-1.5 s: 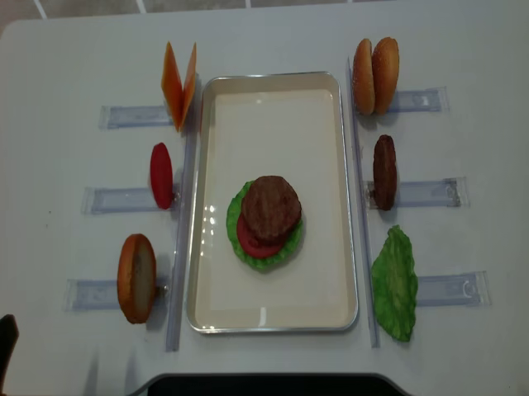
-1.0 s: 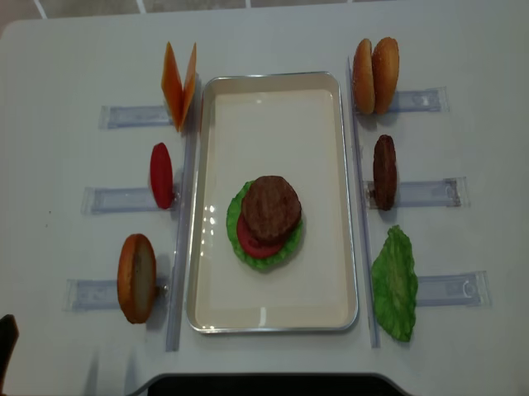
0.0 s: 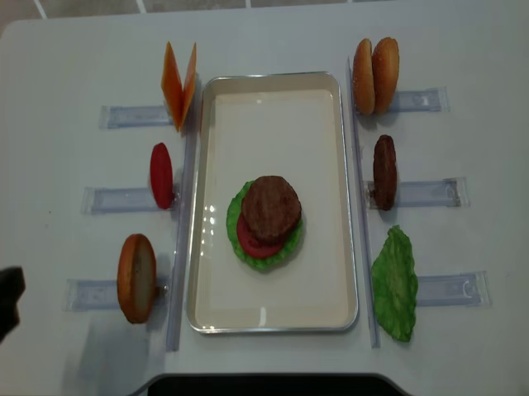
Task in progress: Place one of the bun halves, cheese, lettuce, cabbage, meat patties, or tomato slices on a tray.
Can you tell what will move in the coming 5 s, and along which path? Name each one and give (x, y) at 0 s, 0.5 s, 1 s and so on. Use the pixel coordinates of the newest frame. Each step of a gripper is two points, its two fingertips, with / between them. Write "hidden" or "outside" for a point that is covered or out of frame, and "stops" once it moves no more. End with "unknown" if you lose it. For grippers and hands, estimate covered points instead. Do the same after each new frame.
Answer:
orange cheese slice: (189, 86) (189, 86) (189, 86) (189, 86) (189, 86) (189, 86) (189, 86) (190, 84) (195, 72) (207, 76) (222, 139)
black robot gripper: outside outside (107, 7)/(139, 0) (149, 14)/(182, 9) (168, 30)/(201, 25) (181, 61)/(213, 57) (182, 76)/(210, 74) (186, 71)/(202, 70) (194, 54)/(200, 53) (199, 57)/(206, 56) (214, 121)/(220, 119)

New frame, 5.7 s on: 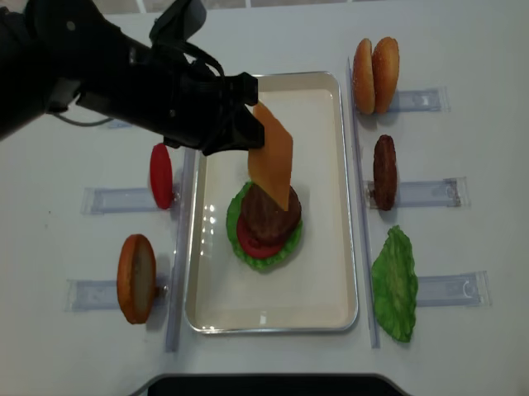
orange cheese slice: (270, 154) (268, 173) (274, 178) (277, 185) (276, 192) (273, 199) (270, 206) (267, 212) stops
black robot gripper: (260, 144)/(264, 139) (260, 163)/(264, 159) (266, 168)/(269, 164) (269, 175)/(273, 170) (268, 181)/(272, 177) (260, 192)/(264, 188) (252, 203)/(256, 199) (230, 190)/(242, 184) (193, 141)/(221, 133) (140, 104)/(176, 100) (54, 99)/(86, 102)

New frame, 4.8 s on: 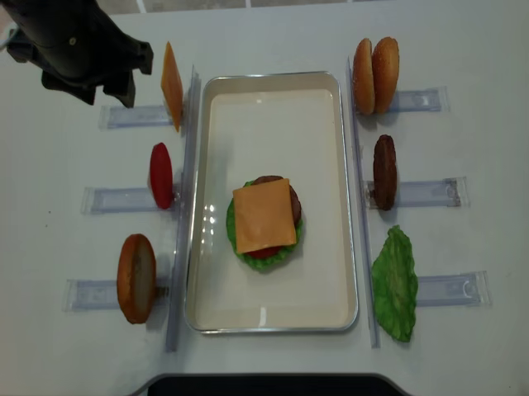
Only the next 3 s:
black robot gripper: (92, 104)/(131, 106) (0, 93)/(22, 95) outside outside outside (0, 320)/(12, 315) (0, 321)/(14, 316)

